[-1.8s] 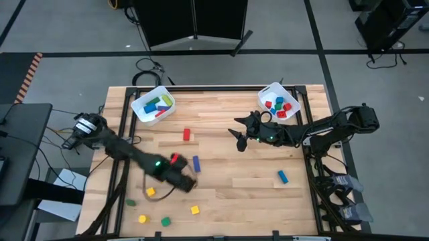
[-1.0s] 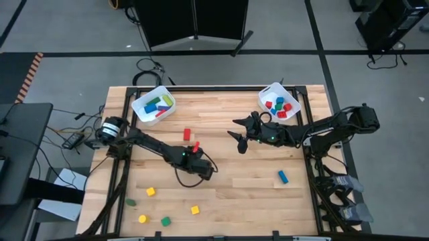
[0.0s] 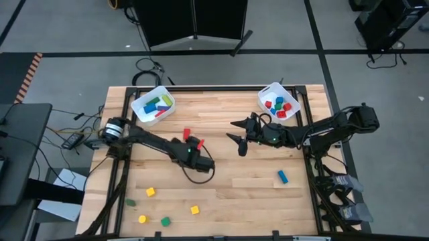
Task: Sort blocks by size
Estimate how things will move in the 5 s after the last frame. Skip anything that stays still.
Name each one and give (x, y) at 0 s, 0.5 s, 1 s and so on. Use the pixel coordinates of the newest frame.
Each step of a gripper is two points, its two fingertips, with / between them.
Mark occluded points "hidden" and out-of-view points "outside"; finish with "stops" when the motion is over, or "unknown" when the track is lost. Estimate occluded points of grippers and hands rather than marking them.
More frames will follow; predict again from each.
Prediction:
robot's left gripper: (189, 149)/(192, 151) (168, 119)/(173, 121) (159, 110)/(163, 111) (151, 108)/(160, 112) (164, 117)/(173, 122) (173, 134)/(181, 140) (176, 135)/(184, 143) (168, 130)/(175, 140) (167, 132)/(173, 144) stops
robot's right gripper: (226, 134)/(231, 123) (228, 136)/(231, 125) (228, 136)/(231, 125) (228, 137)/(231, 125) (228, 143)/(230, 130) (223, 150)/(225, 138) (204, 153)/(207, 142) (183, 139)/(189, 129) (224, 152)/(230, 142) (277, 171)/(284, 163) (281, 179)/(289, 171)

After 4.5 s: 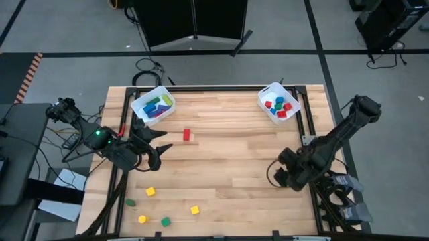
long blue block: hidden hidden hidden (244, 163) (210, 114) (172, 98) (161, 98) (156, 112) stops
robot's left gripper: (167, 132)/(173, 144) (167, 132)/(173, 144) (168, 136)/(173, 147) (163, 140)/(168, 151) (159, 135)/(163, 145) (156, 128)/(161, 138) (156, 127)/(161, 137) (155, 138)/(161, 147) (151, 160)/(156, 171) (149, 174)/(155, 188) (146, 180)/(153, 194)
robot's right gripper: (277, 171)/(284, 163) (281, 179)/(289, 171) (280, 181)/(284, 177) (246, 165)/(247, 163) (208, 118)/(209, 116) (171, 101)/(172, 99) (157, 97)/(159, 93) (153, 102)/(155, 94) (181, 102)/(184, 95) (218, 115)/(223, 107) (235, 117)/(239, 110)

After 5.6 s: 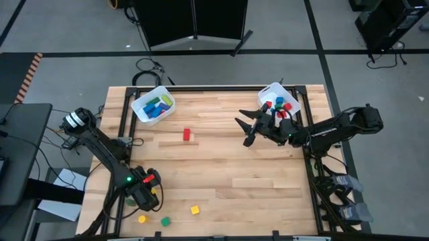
yellow cube: (152, 191) (152, 191) hidden (208, 150) (242, 118) (260, 102) (265, 96) (274, 104) stops
robot's left gripper: (149, 185)/(154, 198) (150, 186)/(157, 198) (152, 190)/(155, 194) (199, 160)/(201, 165) (244, 115)/(247, 119) (269, 97)/(272, 101) (266, 94)/(270, 98) (267, 94)/(273, 100) (275, 102)/(276, 102) (235, 113)/(235, 113) (195, 127)/(195, 127)
robot's right gripper: (235, 118)/(239, 110) (235, 117)/(239, 110) (236, 117)/(240, 110) (244, 116)/(248, 108) (259, 120)/(265, 111) (262, 123)/(268, 114) (262, 124)/(268, 115) (262, 125)/(267, 115) (261, 126)/(266, 117) (253, 125)/(257, 116) (214, 136)/(216, 127)

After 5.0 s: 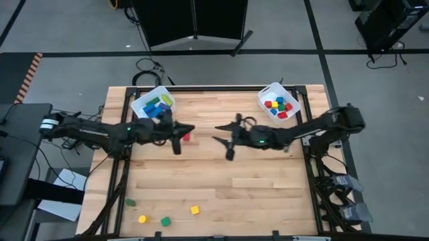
long red block: (186, 135) (186, 135) (186, 135) (186, 135) hidden hidden hidden hidden (166, 95) (162, 97) (164, 99)
robot's left gripper: (195, 127)/(195, 127) (185, 145)/(185, 145) (176, 138)/(176, 138) (174, 135)/(174, 135) stops
robot's right gripper: (214, 136)/(216, 127) (191, 151)/(194, 140) (189, 149)/(194, 139) (179, 146)/(186, 136) (178, 140)/(188, 130) (183, 139)/(192, 131) (185, 138)/(189, 135) (168, 122)/(172, 118) (168, 100)/(172, 97) (162, 99)/(165, 96) (161, 100)/(167, 95)

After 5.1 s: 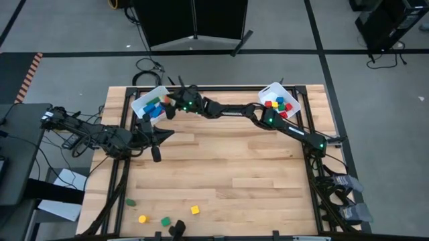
robot's left gripper: (174, 132)/(174, 132) (174, 133)/(174, 133) (178, 138)/(178, 138) (184, 167)/(184, 177) (163, 194)/(164, 210) (146, 209)/(147, 227) (144, 212)/(144, 230) (143, 214)/(144, 231) (143, 212)/(144, 229) stops
robot's right gripper: (160, 101)/(167, 95) (160, 98)/(167, 91) (196, 110)/(198, 106) (227, 122)/(228, 120) (235, 125)/(236, 122) (236, 129)/(236, 126) (236, 134)/(236, 131) (236, 139)/(236, 136) stops

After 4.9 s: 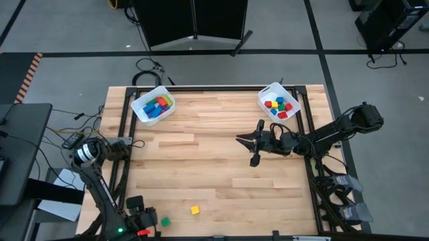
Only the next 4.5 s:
robot's left gripper: (144, 213)/(145, 227) (143, 213)/(145, 227) (143, 212)/(144, 226) (142, 213)/(145, 227) (144, 212)/(146, 226) (145, 215)/(146, 224) (150, 215)/(151, 221) (169, 167)/(173, 172) (159, 102)/(165, 105) (154, 101)/(159, 103)

